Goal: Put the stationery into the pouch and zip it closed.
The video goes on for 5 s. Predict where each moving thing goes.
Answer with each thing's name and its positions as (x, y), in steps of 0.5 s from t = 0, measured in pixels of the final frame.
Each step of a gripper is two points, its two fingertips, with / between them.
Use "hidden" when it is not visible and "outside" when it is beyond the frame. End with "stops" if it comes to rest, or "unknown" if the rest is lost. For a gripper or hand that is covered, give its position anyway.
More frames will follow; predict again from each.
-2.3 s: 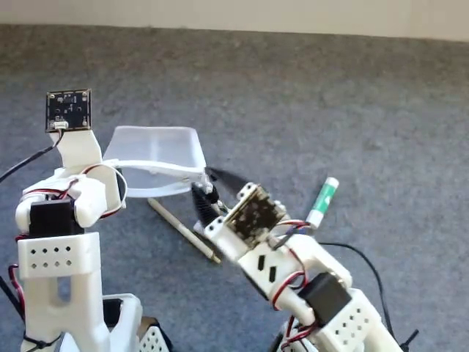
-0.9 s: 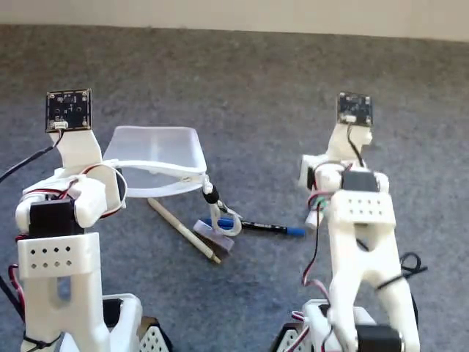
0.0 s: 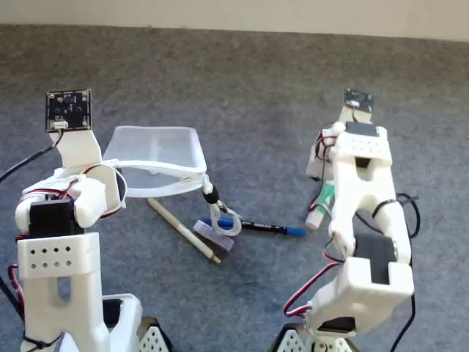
green and white glue stick: (322, 203) (322, 203) (320, 201) (316, 197) (314, 190) (297, 199) (277, 209) (237, 171) (204, 161) (172, 160) (161, 149)
right gripper: (322, 186)/(349, 191) (320, 189)/(344, 195) (317, 184)/(337, 189) (315, 179)/(329, 183) (311, 170)/(326, 173) (291, 174)/(307, 175) (268, 184)/(286, 182) (227, 159)/(249, 152) (195, 150)/(216, 139) (166, 147)/(185, 133) (153, 141)/(174, 128)

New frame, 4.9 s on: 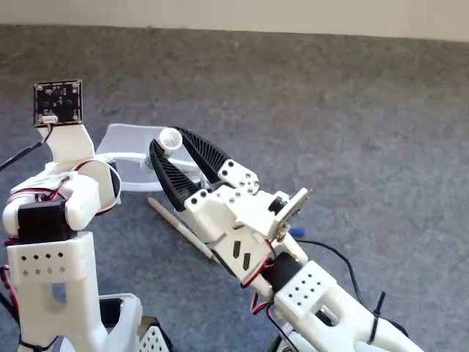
translucent mesh zipper pouch: (149, 158) (147, 161) (149, 159) (149, 161) (148, 165) (147, 165) (147, 164) (146, 164) (144, 164) stops
green and white glue stick: (161, 149) (159, 152) (161, 169) (157, 167) (152, 171) hidden hidden hidden hidden hidden hidden
right gripper: (154, 140)/(174, 128) (152, 145)/(170, 132) (156, 164)/(174, 147) (150, 158)/(166, 144) (141, 163)/(157, 149) (139, 172)/(155, 155) (139, 180)/(155, 160) (155, 180)/(173, 161) (196, 169)/(217, 153) (237, 167)/(261, 156) (265, 198)/(290, 195)

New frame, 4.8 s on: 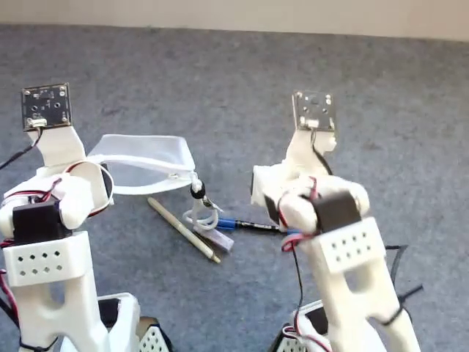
blue and black marker: (253, 227) (253, 227) (253, 227) (253, 227) (253, 227) (254, 225) (258, 220) (264, 211) (265, 203) (249, 194) (233, 185)
lilac eraser: (213, 235) (213, 235) (213, 235) (213, 235) (213, 235) (213, 235) (212, 239) (209, 247) (207, 254) stops
right gripper: (262, 189)/(287, 183) (268, 211)/(293, 213) (267, 221)/(287, 230) (272, 222)/(287, 232) (277, 223)/(287, 234) (286, 219)/(293, 230) (293, 210)/(299, 220) (298, 194)/(303, 203) (297, 178)/(303, 185) (274, 160)/(284, 163) (252, 143)/(266, 140)

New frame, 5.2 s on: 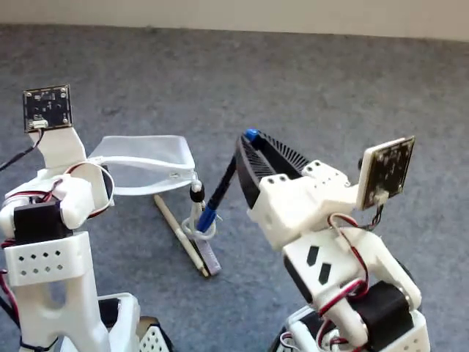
translucent mesh zipper pouch: (141, 164) (141, 164) (141, 164) (141, 165) (141, 166) (141, 166) (141, 165) (139, 164) (119, 163) (96, 163) (94, 163)
blue and black marker: (227, 181) (193, 167) (175, 154) (154, 162) (131, 181) (128, 194) hidden hidden hidden (78, 164) (75, 164)
left gripper: (91, 172)/(89, 166) (91, 172)/(89, 166) (91, 172)/(89, 166) (91, 172)/(89, 166) (91, 172)/(89, 166) (90, 172)/(89, 166) (90, 172)/(89, 166) (89, 171)/(87, 165) (71, 172)/(69, 166) (52, 175)/(49, 169) (50, 175)/(47, 169)
right gripper: (243, 136)/(258, 131) (208, 128)/(222, 122) (189, 126)/(203, 118) (168, 152)/(179, 142) (147, 189)/(154, 177) (139, 213)/(147, 202) (140, 213)/(156, 188) (146, 219)/(164, 194) (189, 218)/(208, 196) (195, 231)/(216, 214) (197, 245)/(218, 231)

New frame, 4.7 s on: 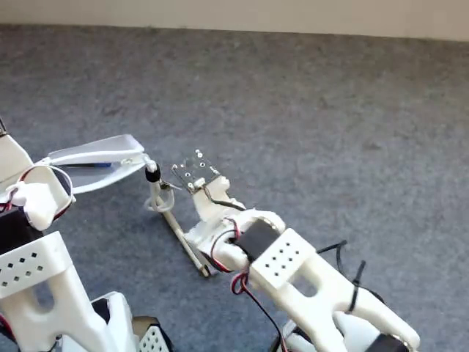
translucent mesh zipper pouch: (94, 163) (94, 163) (94, 163) (92, 162) (92, 162) (109, 160) (120, 159) (128, 160) stops
blue and black marker: (75, 164) (75, 164) (75, 164) (73, 164) (73, 164) (90, 161) hidden hidden hidden hidden hidden
lilac eraser: (207, 254) (207, 254) (207, 254) (207, 252) (204, 243) (198, 229) (184, 205) (165, 175) (152, 163) (139, 156) (135, 160)
left gripper: (50, 175)/(47, 169) (50, 175)/(47, 169) (50, 175)/(47, 169) (50, 175)/(47, 169) (50, 175)/(47, 169) (64, 171)/(62, 165) (74, 169)/(72, 163) (81, 168)/(78, 162) stops
right gripper: (196, 241)/(218, 224) (197, 248)/(218, 235) (194, 247)/(213, 235) (196, 246)/(209, 238) (193, 238)/(206, 230) (187, 226)/(202, 216) (172, 204)/(189, 192) (152, 175)/(170, 162) (139, 163)/(157, 150) (128, 155)/(145, 142) (122, 160)/(139, 147)

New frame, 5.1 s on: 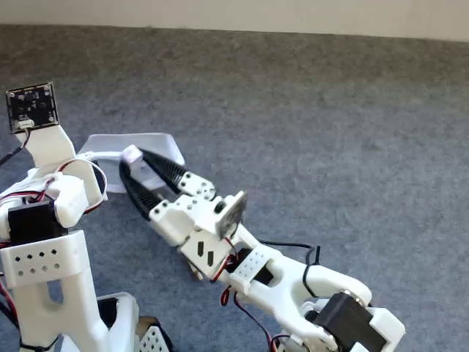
translucent mesh zipper pouch: (130, 162) (130, 162) (130, 161) (113, 161) (78, 164) (59, 166) stops
blue and black marker: hidden hidden hidden (92, 161) (63, 168) (45, 174) stops
lilac eraser: (134, 161) (130, 186) hidden (182, 232) (182, 232) (182, 232) (182, 232) hidden (174, 239) hidden (216, 233)
beige pen: (180, 236) (180, 236) (181, 242) (181, 243) (181, 243) (181, 243) (181, 243) (181, 243) (174, 251) stops
left gripper: (82, 168)/(80, 162) (82, 168)/(80, 162) (82, 168)/(80, 162) (67, 170)/(65, 164) (37, 177)/(34, 171) (20, 182)/(17, 177) stops
right gripper: (122, 161)/(138, 149) (114, 187)/(130, 166) (119, 190)/(124, 184) (130, 196)/(133, 193) (160, 198)/(164, 196) (172, 216)/(183, 205) (167, 245)/(180, 226) (167, 246)/(178, 227) (169, 246)/(175, 232) (193, 233)/(203, 224) (204, 231)/(216, 222)

